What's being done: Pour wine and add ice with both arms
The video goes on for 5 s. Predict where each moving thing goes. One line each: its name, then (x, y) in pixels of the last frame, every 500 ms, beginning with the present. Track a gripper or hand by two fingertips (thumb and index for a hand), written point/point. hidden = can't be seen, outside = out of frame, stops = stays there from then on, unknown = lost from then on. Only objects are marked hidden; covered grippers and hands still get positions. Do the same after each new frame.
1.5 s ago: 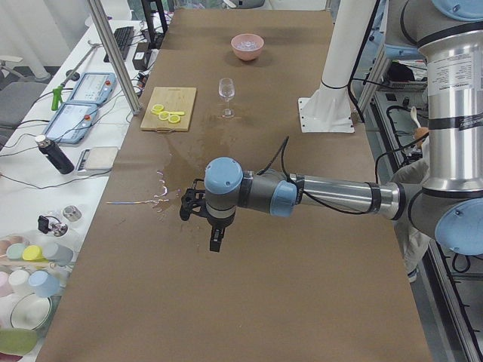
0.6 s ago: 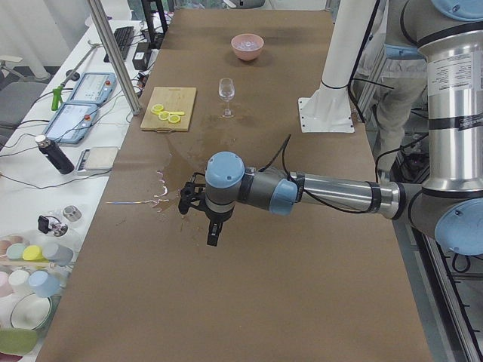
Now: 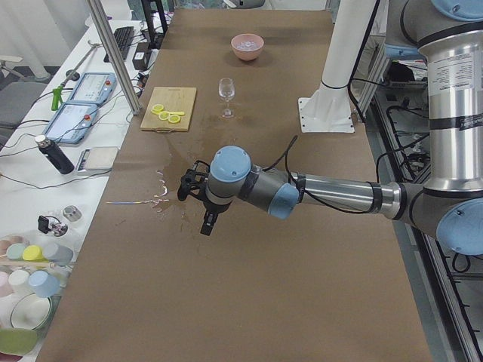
robot's left gripper: (206, 229)/(215, 204) (207, 217)/(217, 193) (200, 204)/(211, 183) (202, 188)/(210, 167) (207, 183)/(215, 164) (212, 181)/(220, 162) (215, 180)/(222, 163) (213, 184)/(218, 167) (210, 186)/(215, 169) (208, 187)/(213, 170) (208, 186)/(212, 172)

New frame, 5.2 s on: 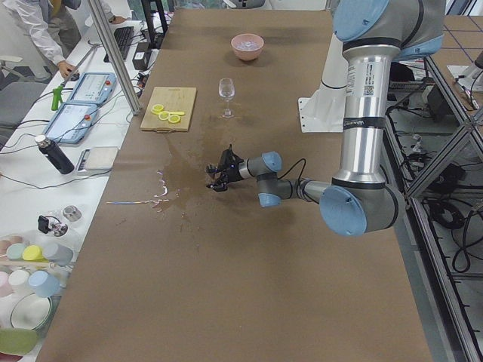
steel jigger: (213, 176) (211, 174) (212, 166) (213, 154) (212, 141) (211, 128) (211, 117) (211, 112) (213, 107) (216, 101) (219, 96)
hand on the left: (75, 68)/(75, 74) (75, 68)/(75, 74) (75, 68)/(75, 74) (75, 68)/(75, 74) (75, 68)/(75, 74) (75, 68)/(75, 74) (75, 68)/(75, 74) (75, 67)/(74, 73) (73, 64)/(70, 70) (84, 55)/(83, 60) (106, 41)/(111, 44)
robot's left gripper: (208, 186)/(211, 173) (208, 180)/(209, 176) (208, 173)/(209, 169) (211, 158)/(213, 154) (211, 142)/(213, 138) (208, 130)/(211, 127) (208, 123)/(211, 120) (205, 117)/(208, 115) (206, 108)/(209, 106) (215, 104)/(217, 103) (216, 96)/(219, 95)

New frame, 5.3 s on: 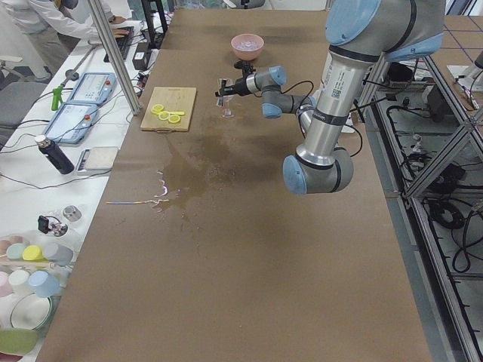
steel jigger: (221, 92) (220, 89) (219, 86) (218, 85) (217, 86) (216, 86) (216, 86) (216, 82) (216, 78) stops
hand on the left: (121, 31)/(129, 33) (103, 44)/(107, 48) (86, 57)/(84, 62) (75, 65)/(72, 71) (74, 67)/(73, 73) (77, 52)/(77, 57) (82, 38)/(83, 43) (98, 42)/(103, 48) (77, 59)/(75, 64) (74, 65)/(72, 71) (76, 66)/(75, 72)
robot's left gripper: (216, 95)/(219, 95) (215, 91)/(218, 91) (215, 89)/(218, 90) (214, 88)/(217, 89) (213, 87)/(215, 89) (212, 88)/(214, 90) (212, 86)/(215, 89) (212, 82)/(215, 85) (213, 78)/(216, 82) (213, 72)/(215, 76) (212, 74)/(214, 77)

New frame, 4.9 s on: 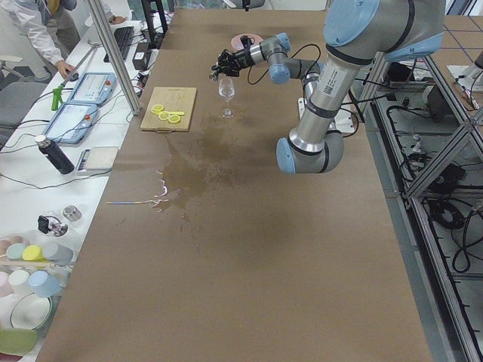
steel jigger: (216, 72) (218, 101) (216, 129) (205, 152) (202, 165) (200, 177) (198, 187) (197, 190) (198, 192) stops
hand on the left: (75, 69)/(73, 75) (84, 53)/(87, 58) (93, 42)/(98, 47) (99, 43)/(104, 48) (92, 51)/(95, 57) (83, 60)/(84, 66) (75, 69)/(75, 74) (75, 69)/(75, 74) (75, 69)/(75, 74) (75, 69)/(75, 74) (95, 52)/(98, 56)
robot's left gripper: (212, 71)/(214, 74) (211, 98)/(213, 98) (211, 132)/(213, 130) (202, 158)/(203, 154) (199, 182)/(200, 178) (199, 189)/(200, 185) (195, 193)/(195, 189) (193, 196)/(194, 192) (194, 197)/(195, 192) (194, 202)/(197, 186) (210, 201)/(213, 182)

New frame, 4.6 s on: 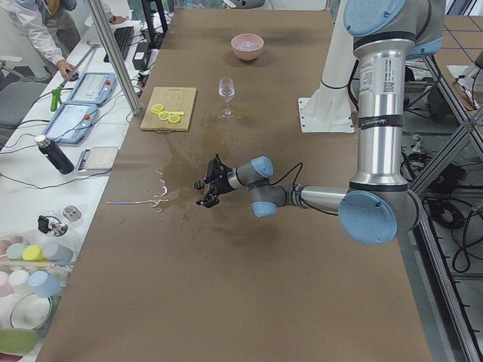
hand on the left: (75, 69)/(75, 74) (102, 46)/(107, 50) (114, 28)/(121, 31) (97, 23)/(101, 26) (97, 26)/(102, 30) outside outside outside outside outside outside
robot's left gripper: (197, 203)/(201, 185) (212, 202)/(215, 182) (206, 215)/(208, 192) (208, 229)/(209, 204) (210, 234)/(211, 208) (209, 233)/(210, 208) (208, 233)/(209, 207) (207, 232)/(209, 206) (206, 233)/(207, 207) stops
robot's right gripper: (244, 6)/(239, 2) (241, 8)/(237, 4) (239, 12)/(236, 7) (240, 21)/(239, 16) (248, 37)/(243, 32) (252, 45)/(247, 39) (253, 47)/(248, 42) (253, 47)/(248, 43) (253, 47)/(248, 43) (252, 47)/(249, 44) (249, 42)/(247, 41)

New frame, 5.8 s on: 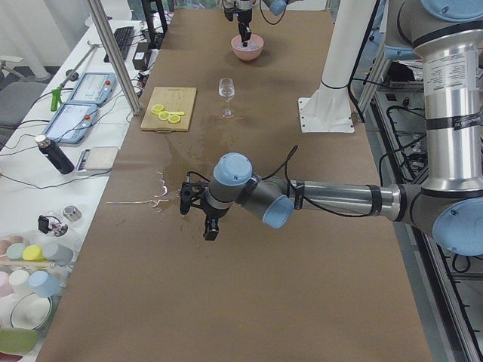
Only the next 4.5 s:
clear ice cube: (245, 47) (241, 60) (237, 72) (233, 76) (229, 77) (226, 79) (226, 86) (226, 93) stops
hand on the left: outside outside outside outside outside outside outside (381, 35)/(383, 43) (402, 61)/(402, 70) (417, 80)/(416, 90)
robot's right gripper: (245, 48)/(244, 46) (245, 67)/(244, 65) (237, 75)/(237, 74) (231, 77)/(231, 75) (227, 77)/(227, 76) (227, 78)/(227, 73) (226, 67)/(227, 63) (231, 42)/(230, 36) (237, 15)/(235, 9) (242, 7)/(239, 1)

